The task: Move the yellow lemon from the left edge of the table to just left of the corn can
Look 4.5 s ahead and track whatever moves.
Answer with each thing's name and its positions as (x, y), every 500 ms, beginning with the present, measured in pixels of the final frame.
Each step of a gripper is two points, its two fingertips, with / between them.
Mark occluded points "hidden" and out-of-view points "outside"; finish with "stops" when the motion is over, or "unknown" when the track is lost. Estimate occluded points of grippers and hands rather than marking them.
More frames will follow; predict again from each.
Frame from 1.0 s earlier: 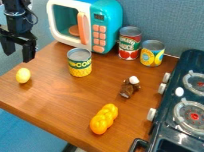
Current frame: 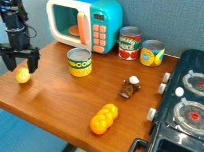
yellow lemon: (23, 76) (21, 76) (18, 76) (21, 71) (34, 56) (48, 53) (48, 58) (47, 59) (49, 60) (51, 61)
black robot gripper: (13, 70)/(31, 72) (9, 76)/(29, 78) (8, 81)/(28, 82) (13, 76)/(28, 77) (26, 59)/(40, 63) (41, 55)/(53, 60) (41, 60)/(53, 64) (36, 59)/(50, 65) (27, 54)/(41, 60) (17, 49)/(32, 55)

